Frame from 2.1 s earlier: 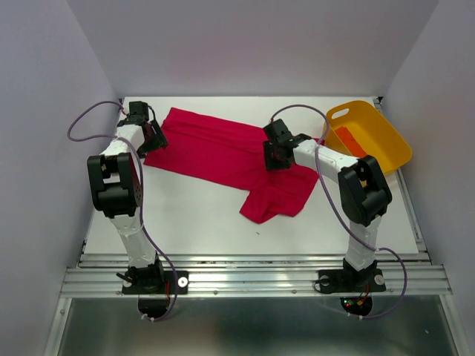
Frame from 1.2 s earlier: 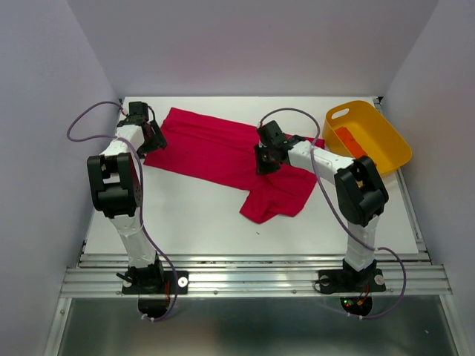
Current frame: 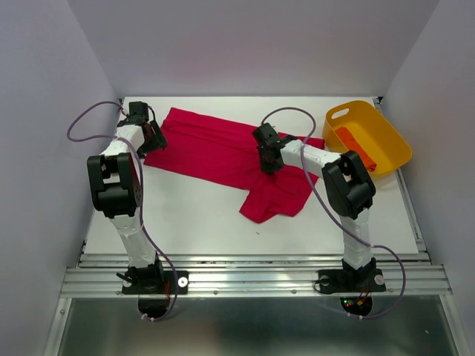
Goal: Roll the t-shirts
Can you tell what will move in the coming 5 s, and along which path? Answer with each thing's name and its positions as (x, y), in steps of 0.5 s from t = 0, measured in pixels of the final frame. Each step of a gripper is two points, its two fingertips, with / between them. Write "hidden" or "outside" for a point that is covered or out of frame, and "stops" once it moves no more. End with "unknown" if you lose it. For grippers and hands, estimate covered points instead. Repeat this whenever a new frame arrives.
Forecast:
robot's left gripper: (146, 157)/(162, 149) (146, 157)/(163, 149) (147, 157)/(163, 149) (146, 157)/(163, 149) (138, 162)/(154, 154) (142, 165)/(155, 158) (152, 161)/(152, 161) stops
robot's right gripper: (268, 171)/(269, 171) (268, 170)/(268, 170) (261, 170)/(261, 170) (264, 167)/(266, 167) (272, 176)/(273, 176) (273, 168)/(275, 168) (280, 179)/(282, 179) (268, 216)/(273, 215) (266, 217)/(273, 216) (267, 213)/(267, 213) (258, 225)/(261, 223)

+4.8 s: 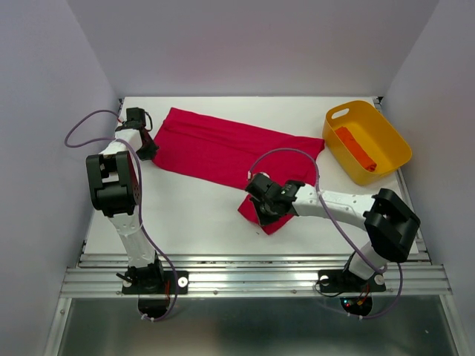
crimson t-shirt: (238, 161) (238, 162) (237, 162) (237, 160) (237, 157) (238, 154) (238, 150) (238, 148) (237, 149) stops
robot's left gripper: (153, 158)/(153, 158) (153, 158)/(153, 158) (153, 158)/(153, 158) (153, 158)/(153, 158) (153, 149)/(153, 149) (152, 136)/(152, 136) (155, 134)/(155, 134) (155, 133)/(155, 133) (153, 146)/(153, 146) (147, 162)/(158, 157) (145, 166)/(152, 162)
robot's right gripper: (262, 222)/(262, 222) (260, 223)/(267, 221) (265, 232)/(273, 228) (270, 233)/(270, 233) (271, 199)/(271, 199) (284, 175)/(284, 175) (290, 159)/(290, 159) (295, 149)/(295, 149) (294, 146)/(294, 146) (295, 154)/(295, 154) (294, 155)/(294, 155)

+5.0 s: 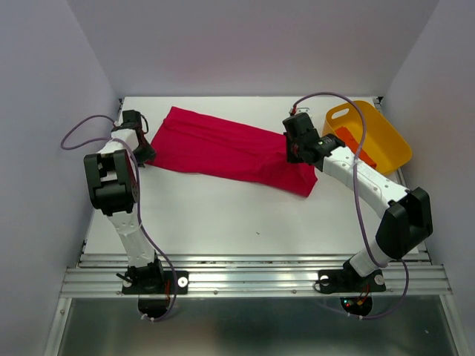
robot's left gripper: (145, 166)/(152, 162) (148, 160)/(153, 157) (151, 158)/(151, 158) (146, 153)/(149, 151) (146, 164)/(153, 159) (150, 160)/(150, 160) (147, 164)/(153, 159) (150, 161)/(150, 161) (152, 145)/(152, 145) (159, 134)/(159, 134) (164, 131)/(164, 131)
robot's right gripper: (294, 155)/(294, 155) (294, 155)/(294, 155) (294, 154)/(294, 154) (294, 154)/(294, 154) (294, 154)/(294, 154) (294, 154)/(294, 154) (294, 154)/(294, 154) (295, 153)/(295, 153) (302, 145)/(302, 145) (308, 139)/(308, 139) (309, 138)/(309, 138)

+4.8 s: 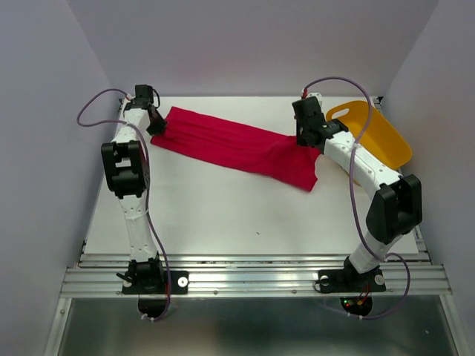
robot's left gripper: (163, 133)/(163, 133) (160, 134)/(171, 127) (160, 136)/(171, 129) (166, 140)/(177, 133) (168, 141)/(179, 134) (173, 141)/(185, 135) stops
robot's right gripper: (308, 138)/(308, 138) (310, 137)/(310, 137) (309, 136)/(309, 136) (308, 137)/(308, 137) (308, 136)/(317, 136) (284, 138)/(292, 137) (277, 153)/(288, 152) (279, 151)/(288, 150) (281, 152)/(284, 152) (285, 146)/(285, 146) (284, 141)/(284, 141)

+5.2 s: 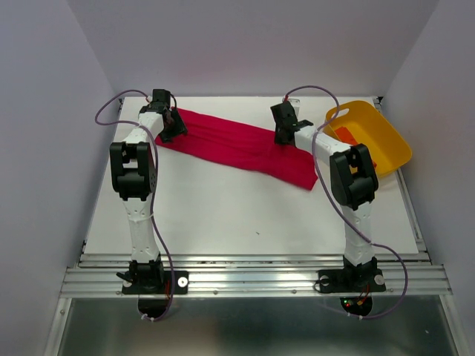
crimson t-shirt: (239, 145) (239, 146) (240, 146) (235, 152) (228, 161) (225, 170) (225, 170) (231, 170) (250, 171) (255, 171) (255, 171)
robot's left gripper: (173, 141)/(185, 136) (174, 141)/(185, 136) (182, 119)/(194, 114) (184, 130)/(195, 126) (172, 176)/(184, 172) (194, 164)/(209, 162) (198, 156)/(211, 154) (202, 176)/(214, 174) (235, 197)/(247, 196) (234, 176)/(244, 174) (230, 223)/(241, 220)
robot's right gripper: (282, 139)/(286, 139) (291, 141)/(295, 141) (293, 165)/(293, 165) (293, 166)/(293, 166) (287, 142)/(288, 142) (275, 119)/(282, 119) (276, 142)/(278, 143) (272, 142)/(274, 142) (267, 126)/(270, 126) (281, 136)/(287, 136) (284, 203)/(292, 204)

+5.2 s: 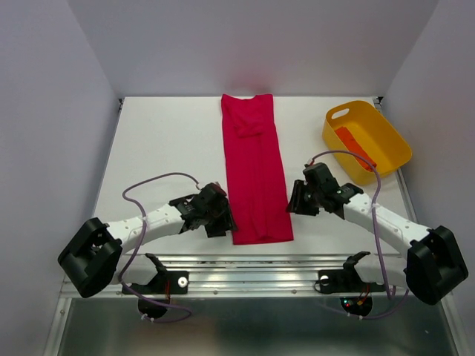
crimson t-shirt: (255, 171) (255, 171) (255, 171) (255, 171) (255, 171) (255, 169) (255, 164) (254, 158) stops
robot's left gripper: (226, 233)/(237, 229) (232, 238)/(240, 234) (231, 240)/(240, 236) (231, 239)/(238, 236) (235, 239)/(235, 239) (235, 239)/(235, 239) (240, 220)/(240, 220) (237, 203)/(237, 203) (234, 199)/(234, 199) (224, 190)/(230, 186) (242, 195)/(242, 195)
robot's right gripper: (286, 210)/(294, 212) (285, 225)/(293, 227) (285, 230)/(292, 231) (286, 232)/(291, 234) (288, 233)/(290, 234) (290, 234)/(290, 234) (292, 210)/(292, 210) (291, 201)/(291, 201) (286, 193)/(286, 193) (284, 182)/(289, 183) (282, 197)/(282, 197)

